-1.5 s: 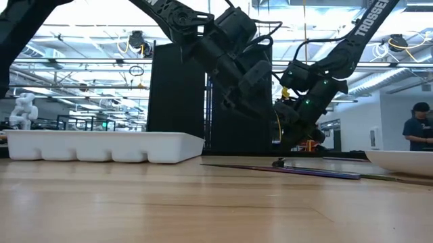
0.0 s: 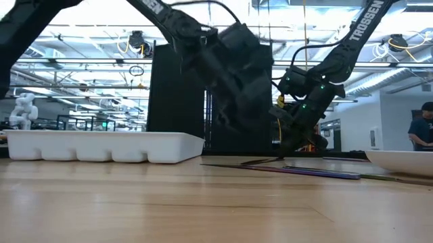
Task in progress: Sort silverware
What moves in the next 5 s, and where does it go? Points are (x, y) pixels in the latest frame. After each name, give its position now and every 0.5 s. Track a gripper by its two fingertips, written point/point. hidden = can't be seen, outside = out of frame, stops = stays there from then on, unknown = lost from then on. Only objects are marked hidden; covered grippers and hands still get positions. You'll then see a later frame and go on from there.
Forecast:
robot's left gripper: (260, 140)/(269, 137) (254, 153)/(264, 154) (266, 141)/(276, 142) (260, 159)/(270, 161) (260, 160)/(270, 162) (260, 160)/(270, 162) (260, 161)/(270, 162) (260, 161)/(270, 163) (259, 161)/(269, 163) (261, 162)/(264, 163) (261, 160)/(263, 160)
robot's right gripper: (287, 169)/(287, 169) (286, 169)/(286, 169) (286, 169)/(286, 169) (285, 162)/(285, 162) (286, 151)/(286, 151) (290, 159)/(290, 159) (291, 162)/(291, 162) (291, 161)/(291, 161) (293, 162)/(293, 162) (293, 162)/(293, 162) (289, 156)/(289, 156)

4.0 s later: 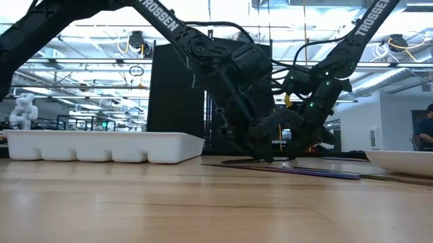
robot's left gripper: (259, 161)/(269, 163) (261, 162)/(264, 163) (261, 160)/(263, 160) (260, 160)/(262, 161) (263, 155)/(265, 155) (260, 149)/(269, 152) (254, 152)/(265, 155) (251, 159)/(259, 161) (252, 161)/(255, 163) (253, 160)/(255, 161) (254, 156)/(255, 157)
robot's right gripper: (293, 162)/(293, 162) (293, 162)/(293, 162) (289, 156)/(289, 156) (287, 158)/(287, 158) (290, 165)/(290, 165) (292, 166)/(292, 166) (292, 167)/(292, 167) (292, 167)/(292, 167) (292, 167)/(292, 167) (291, 161)/(291, 161) (289, 135)/(289, 135)

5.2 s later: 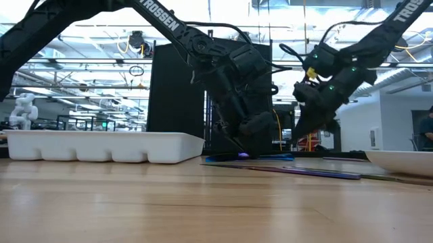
iridescent table knife: (249, 157) (250, 157) (250, 157) (248, 157) (245, 157) (244, 157) (254, 146) (237, 96) (192, 80) (142, 76) (105, 95)
robot's left gripper: (254, 156)/(255, 157) (254, 157)/(256, 157) (256, 157)/(257, 157) (257, 157)/(258, 157) (257, 157)/(258, 158) (259, 159)/(259, 159) (269, 149)/(269, 149) (258, 95)/(258, 95) (187, 89)/(186, 89) (135, 72)/(135, 72) (104, 89)/(103, 89)
robot's right gripper: (291, 139)/(291, 139) (289, 141)/(291, 143) (295, 156)/(295, 157) (295, 164)/(294, 164) (295, 165)/(295, 165) (293, 164)/(293, 164) (309, 151)/(308, 151) (307, 98)/(306, 100) (307, 91)/(307, 94) (303, 95)/(303, 98) (286, 94)/(287, 97)

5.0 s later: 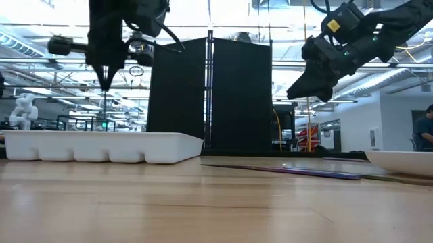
iridescent table knife: (105, 95) (92, 106) (92, 113) (91, 120) (91, 128) (90, 133) (90, 137) (90, 141) (89, 143) stops
robot's left gripper: (104, 89)/(103, 89) (94, 99)/(93, 99) (92, 110)/(91, 110) (95, 121)/(94, 121) (90, 125)/(89, 124) (97, 127)/(89, 125) (101, 126)/(93, 124) (97, 110)/(90, 106) (68, 137)/(62, 134) (70, 146)/(63, 143) (72, 155)/(64, 152)
robot's right gripper: (286, 94)/(287, 97) (283, 90)/(284, 93) (279, 83)/(279, 86) (278, 81)/(278, 84) (278, 82)/(279, 85) (278, 82)/(279, 85) (278, 82)/(279, 85) (279, 83)/(279, 86) (282, 87)/(282, 90) stops

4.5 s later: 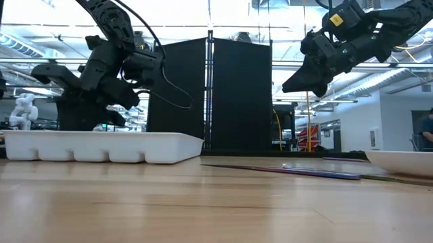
iridescent table knife: (88, 144) (88, 144) (88, 144) (88, 145) (87, 146) (87, 146) (85, 148) (94, 136) (106, 121) (109, 116) (100, 124)
robot's left gripper: (70, 146)/(63, 143) (72, 155)/(64, 152) (78, 147)/(78, 147) (86, 133)/(86, 133) (71, 140)/(65, 136) (75, 152)/(62, 147) (62, 155)/(55, 153) (65, 147)/(64, 146) (90, 132)/(89, 131) (96, 123)/(96, 122) (97, 126)/(99, 126)

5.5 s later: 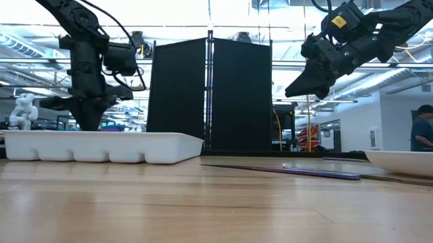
iridescent table knife: (91, 133) (84, 143) hidden hidden hidden hidden hidden hidden hidden hidden hidden
iridescent purple table knife: (281, 170) (281, 170) (281, 170) (281, 170) (281, 170) (281, 170) (281, 170) (280, 171) (264, 172) (248, 173) (231, 173)
robot's left gripper: (89, 138)/(91, 137) (84, 143)/(86, 142) (82, 143)/(88, 142) (99, 128)/(106, 126) (135, 99)/(134, 96) (197, 59)/(191, 56) (217, 105)/(212, 105) (220, 105)/(217, 106) (210, 116)/(206, 117) (151, 86)/(142, 85) (124, 71)/(113, 69)
robot's right gripper: (284, 92)/(285, 95) (283, 90)/(283, 92) (282, 88)/(282, 91) (282, 88)/(282, 91) (279, 83)/(280, 87) (280, 95)/(280, 100) (268, 137)/(268, 139) (259, 169)/(258, 168) (261, 168)/(261, 168) (225, 169)/(225, 169) (191, 183)/(191, 183)

